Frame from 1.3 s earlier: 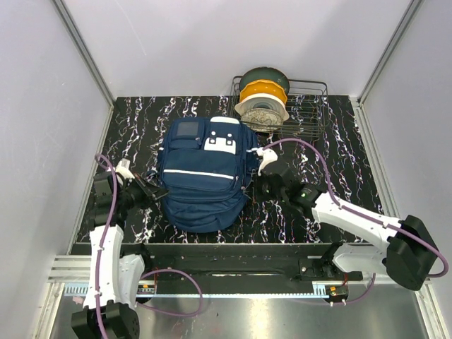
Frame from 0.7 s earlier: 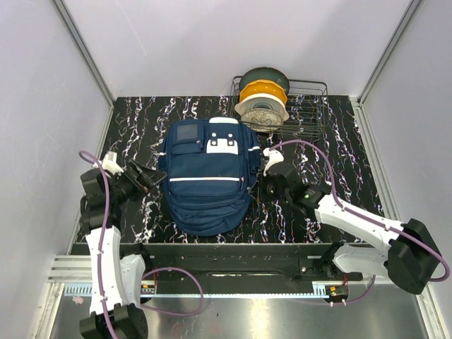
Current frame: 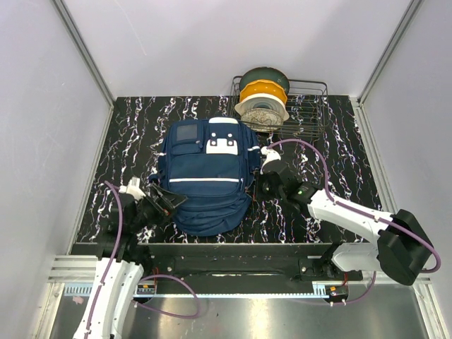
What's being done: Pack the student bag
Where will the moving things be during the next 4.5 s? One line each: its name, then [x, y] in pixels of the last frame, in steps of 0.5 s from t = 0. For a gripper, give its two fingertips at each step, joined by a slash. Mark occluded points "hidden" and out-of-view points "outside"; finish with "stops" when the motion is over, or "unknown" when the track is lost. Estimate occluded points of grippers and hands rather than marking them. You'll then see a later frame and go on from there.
navy blue backpack: [208, 176] [209, 174] [201, 177] [198, 176] [198, 174] [206, 176] [224, 183] stops
left gripper: [187, 198]/[172, 216] [187, 202]/[183, 206] [166, 194]/[163, 198] [165, 193]/[162, 197] [165, 192]/[162, 196] [166, 185]/[152, 198] [163, 174]/[146, 193] [159, 171]/[148, 190] [160, 145]/[173, 175] [151, 148]/[166, 175]
right gripper: [255, 186]/[255, 189] [256, 187]/[256, 191] [245, 197]/[245, 200] [243, 180]/[244, 184] [244, 164]/[245, 167] [252, 163]/[253, 167] [273, 167]/[272, 175] [289, 152]/[279, 181] [309, 144]/[292, 167] [326, 141]/[308, 163]

